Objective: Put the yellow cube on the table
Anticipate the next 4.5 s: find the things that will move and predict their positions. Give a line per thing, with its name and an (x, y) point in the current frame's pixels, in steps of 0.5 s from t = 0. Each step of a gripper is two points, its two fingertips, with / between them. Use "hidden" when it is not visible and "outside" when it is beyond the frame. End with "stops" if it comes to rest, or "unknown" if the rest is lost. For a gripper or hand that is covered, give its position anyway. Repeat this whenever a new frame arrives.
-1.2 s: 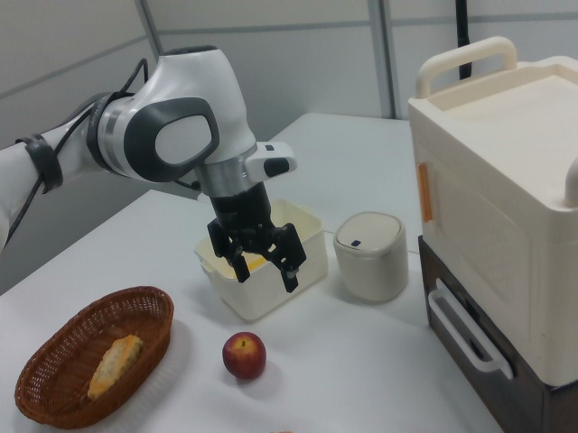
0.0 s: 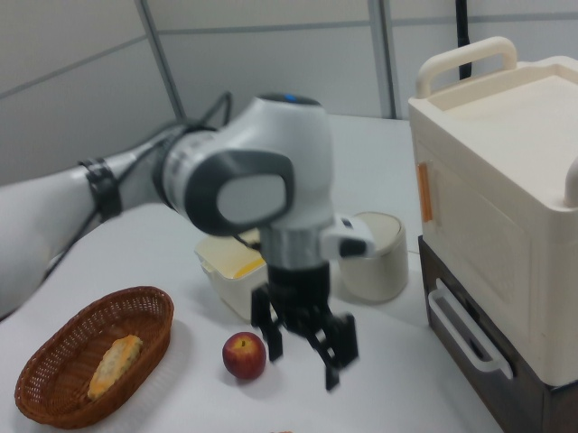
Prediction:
gripper: (331, 386)/(280, 361) outside outside outside outside outside outside (346, 399)/(317, 390) (339, 344)/(299, 324) (329, 300)/(289, 283)

